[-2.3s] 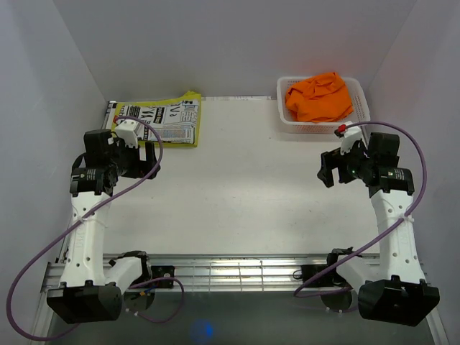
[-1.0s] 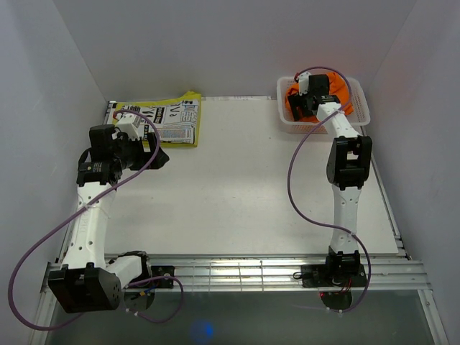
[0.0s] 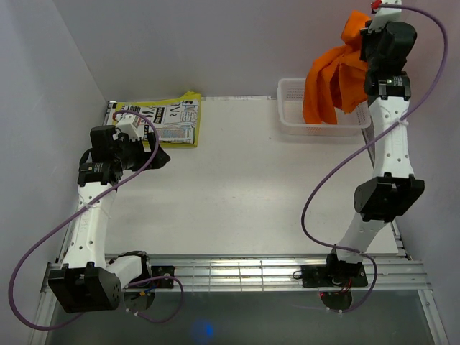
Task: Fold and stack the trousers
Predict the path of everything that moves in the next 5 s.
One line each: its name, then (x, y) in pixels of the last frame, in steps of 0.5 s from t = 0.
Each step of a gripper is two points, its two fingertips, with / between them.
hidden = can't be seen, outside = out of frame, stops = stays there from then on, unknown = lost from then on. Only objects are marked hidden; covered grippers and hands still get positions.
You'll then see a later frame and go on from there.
orange trousers: (337, 75) (310, 102) (279, 152) (264, 205) (264, 206) (265, 205) (260, 203) (256, 203) (261, 195) (253, 174) (244, 185)
robot's left gripper: (148, 159)/(169, 157) (145, 154)/(167, 153) (149, 152)/(170, 155) (170, 155)/(186, 165) (228, 155)/(241, 167) (244, 165)/(244, 165) (208, 144)/(209, 145) (214, 161)/(228, 171) (232, 154)/(233, 155) (219, 112)/(219, 112) (210, 161)/(210, 161)
robot's right gripper: (369, 36)/(372, 36) outside (299, 110)/(301, 109) (291, 187)/(299, 176) (302, 201)/(315, 185) (309, 198)/(310, 197) (297, 174)/(298, 173) (302, 189)/(304, 183) (305, 176)/(306, 174) (319, 123)/(320, 121) (312, 156)/(313, 153)

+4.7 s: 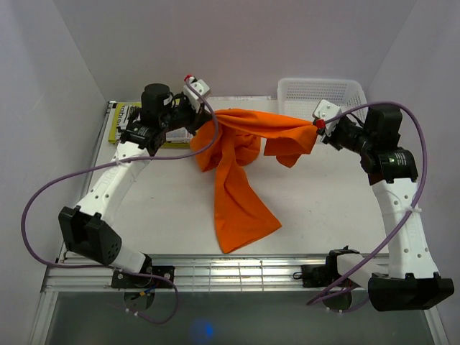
orange trousers: (245, 165) (243, 198) (228, 214) (227, 215) (234, 210) (244, 203) (246, 202) (246, 202) (245, 202) (246, 196) (248, 184)
robot's left gripper: (211, 116)/(211, 116) (206, 190)/(206, 192) (200, 133)/(214, 145) (210, 125)/(224, 134) (215, 141)/(215, 141) (165, 149)/(168, 150) (150, 175)/(170, 185) (132, 155)/(147, 166) (159, 166)/(166, 184) (160, 168)/(160, 168) (150, 136)/(167, 142)
robot's right gripper: (317, 126)/(318, 124) (298, 185)/(298, 183) (272, 232)/(269, 221) (272, 246)/(266, 227) (275, 221)/(274, 218) (324, 202)/(324, 199) (332, 205)/(337, 181) (326, 208)/(331, 186) (321, 208)/(326, 191) (327, 186)/(327, 186) (327, 173)/(337, 157)

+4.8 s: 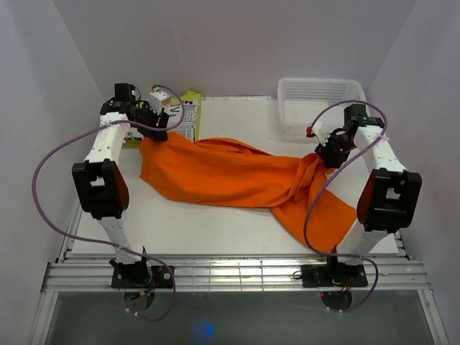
orange trousers: (249, 184) (247, 185) (247, 185) (250, 183) (248, 176) (245, 173) (245, 173) (245, 174) (248, 173) (246, 176) (235, 186)
robot's left gripper: (156, 130)/(167, 138) (112, 149)/(132, 149) (135, 183)/(147, 193) (149, 191)/(151, 196) (141, 197)/(141, 197) (143, 197)/(143, 197) (143, 196)/(143, 196) (144, 196)/(144, 196) (140, 186)/(140, 186) (118, 155)/(118, 155) (111, 203)/(111, 203)
robot's right gripper: (327, 167)/(331, 160) (332, 173)/(344, 154) (316, 203)/(321, 187) (323, 223)/(328, 208) (336, 177)/(346, 162) (297, 156)/(306, 144) (291, 178)/(298, 171) (295, 184)/(299, 180) (318, 163)/(318, 163) (387, 150)/(387, 150) (370, 223)/(372, 218)

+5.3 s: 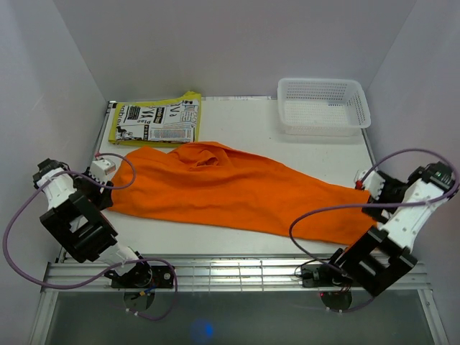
orange trousers: (238, 193) (238, 193) (238, 193) (240, 193) (243, 192) (246, 191) (232, 191) (232, 196) (229, 196) stops
robot's left gripper: (101, 194)/(113, 204) (139, 182)/(147, 192) (199, 191)/(202, 206) (223, 190)/(227, 205) (220, 184)/(225, 198) (211, 180)/(218, 193) (193, 167)/(202, 175) (201, 175)/(209, 187) (242, 180)/(249, 193) (255, 195)/(258, 201) (236, 215)/(236, 215)
robot's right gripper: (374, 218)/(383, 195) (349, 178)/(358, 168) (317, 171)/(324, 164) (365, 189)/(381, 178) (364, 203)/(371, 197) (371, 178)/(371, 178) (257, 200)/(256, 197) (303, 176)/(316, 162) (326, 192)/(341, 181) (330, 191)/(335, 187) (337, 171)/(337, 171)

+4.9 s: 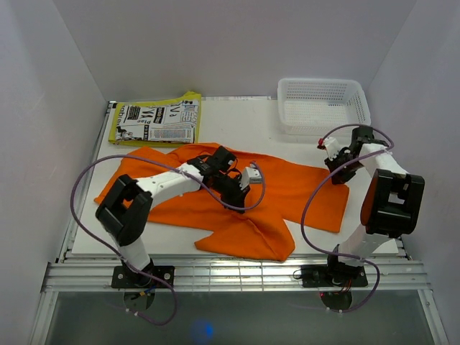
orange trousers: (227, 197) (221, 191) (218, 192) (220, 193) (224, 191) (224, 191) (227, 190) (243, 186) (243, 187) (243, 187) (241, 193)
robot's left gripper: (244, 212)/(244, 212) (216, 232)/(216, 232) (254, 209)/(254, 209) (261, 170)/(270, 175) (171, 161)/(186, 162) (162, 174)/(179, 176) (160, 179)/(175, 182) (128, 168)/(148, 169) (92, 195)/(111, 193) (102, 194)/(112, 194) (98, 218)/(98, 218)
robot's right gripper: (334, 182)/(334, 182) (345, 113)/(345, 113) (328, 128)/(345, 115) (330, 162)/(340, 152) (272, 208)/(275, 199) (268, 221)/(271, 212) (287, 194)/(287, 194) (371, 209)/(371, 209) (375, 224)/(375, 224) (366, 206)/(383, 193) (344, 230)/(354, 219)

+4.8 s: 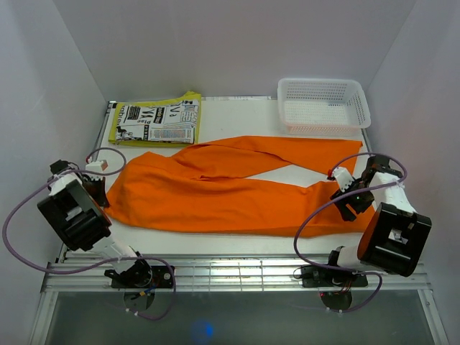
orange trousers: (243, 190) (239, 197) (237, 200) (237, 201) (237, 201) (237, 201) (240, 204) (243, 206) stops
robot's left gripper: (108, 205)/(108, 205) (92, 227)/(109, 228) (112, 164)/(128, 165) (138, 178)/(142, 178) (137, 139)/(144, 141) (149, 173)/(155, 175) (176, 204)/(176, 204) (179, 209)/(184, 224) (147, 166)/(161, 171) (140, 191)/(155, 191) (150, 203)/(150, 203)
robot's right gripper: (344, 219)/(356, 208) (346, 229)/(356, 219) (342, 196)/(354, 184) (339, 197)/(351, 186) (338, 195)/(349, 184) (331, 195)/(342, 184) (299, 168)/(305, 157) (235, 168)/(239, 158) (204, 151)/(210, 138) (190, 178)/(193, 160) (195, 172)/(195, 165)

